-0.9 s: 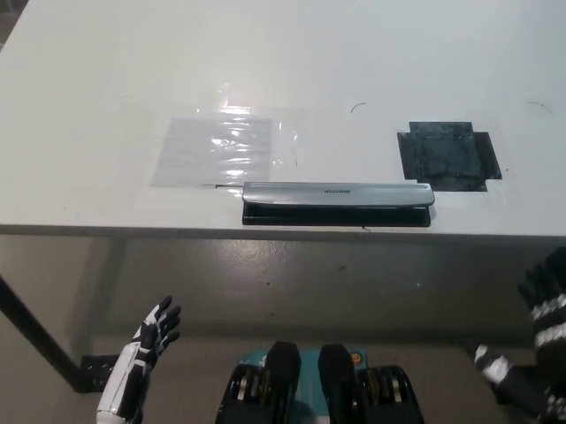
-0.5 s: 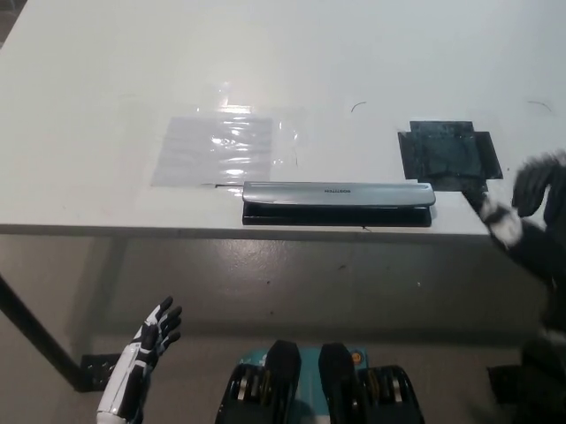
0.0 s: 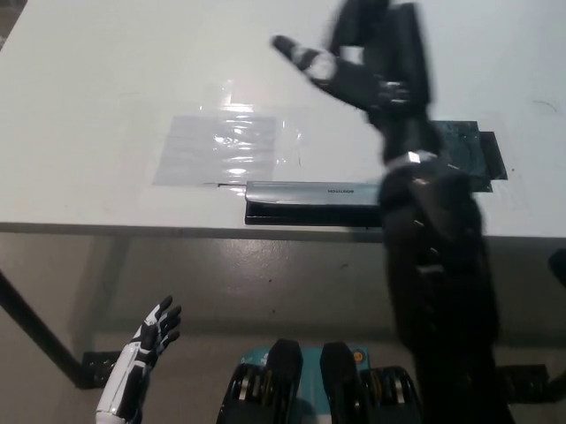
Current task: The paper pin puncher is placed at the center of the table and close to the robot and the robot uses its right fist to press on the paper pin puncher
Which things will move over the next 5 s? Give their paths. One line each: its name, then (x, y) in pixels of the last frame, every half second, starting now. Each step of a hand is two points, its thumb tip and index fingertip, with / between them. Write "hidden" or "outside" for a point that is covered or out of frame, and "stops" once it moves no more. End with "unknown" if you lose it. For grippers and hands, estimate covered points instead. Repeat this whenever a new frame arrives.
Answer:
right robot hand: (274, 41)/(334, 46) (234, 123)/(257, 102) (269, 144)/(294, 110) (279, 156)/(305, 133) (275, 161)/(300, 150) (275, 165)/(300, 160) (290, 156)/(314, 147) (333, 149)/(378, 166) (446, 269)/(493, 268) (474, 364)/(490, 347) (474, 382)/(479, 354)

